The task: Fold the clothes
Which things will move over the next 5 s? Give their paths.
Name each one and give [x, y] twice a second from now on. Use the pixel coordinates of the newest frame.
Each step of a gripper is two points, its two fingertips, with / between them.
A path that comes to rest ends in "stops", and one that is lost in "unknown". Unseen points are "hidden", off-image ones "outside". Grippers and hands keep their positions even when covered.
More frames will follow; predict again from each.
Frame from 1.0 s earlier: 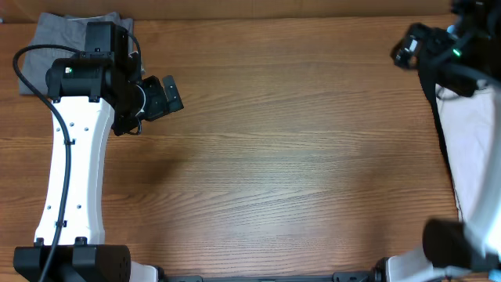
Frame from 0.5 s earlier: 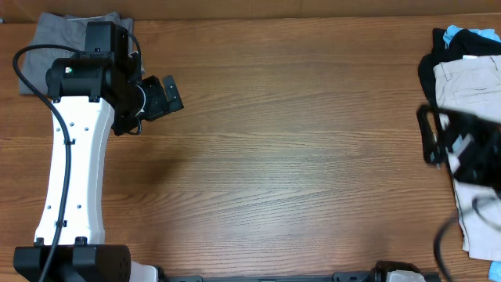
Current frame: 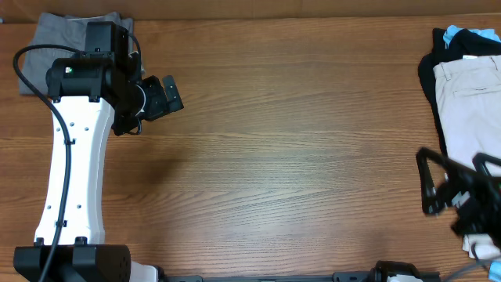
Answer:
robot's left gripper: [142, 121]/[181, 103] [142, 121]/[181, 103] [142, 121]/[181, 104] [142, 121]/[181, 104] [142, 121]/[181, 104] [142, 121]/[181, 104] [142, 121]/[181, 104] [142, 121]/[181, 104] [142, 121]/[181, 104] [141, 124]/[180, 106] [141, 141]/[182, 128]
robot's right gripper: [414, 149]/[471, 152] [391, 148]/[442, 144] [368, 157]/[414, 146] [365, 158]/[410, 145] [363, 156]/[406, 146] [355, 161]/[393, 156] [349, 163]/[387, 157] stops

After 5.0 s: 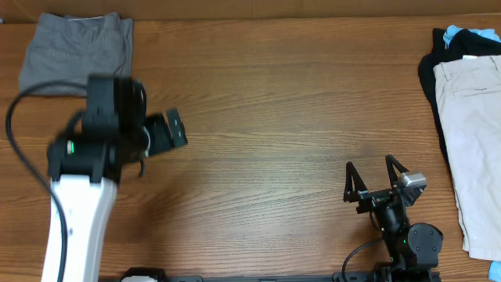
robot's left gripper: [141, 141]/[182, 128] [142, 181]/[182, 173] [145, 177]/[183, 172] [143, 166]/[180, 165] stops

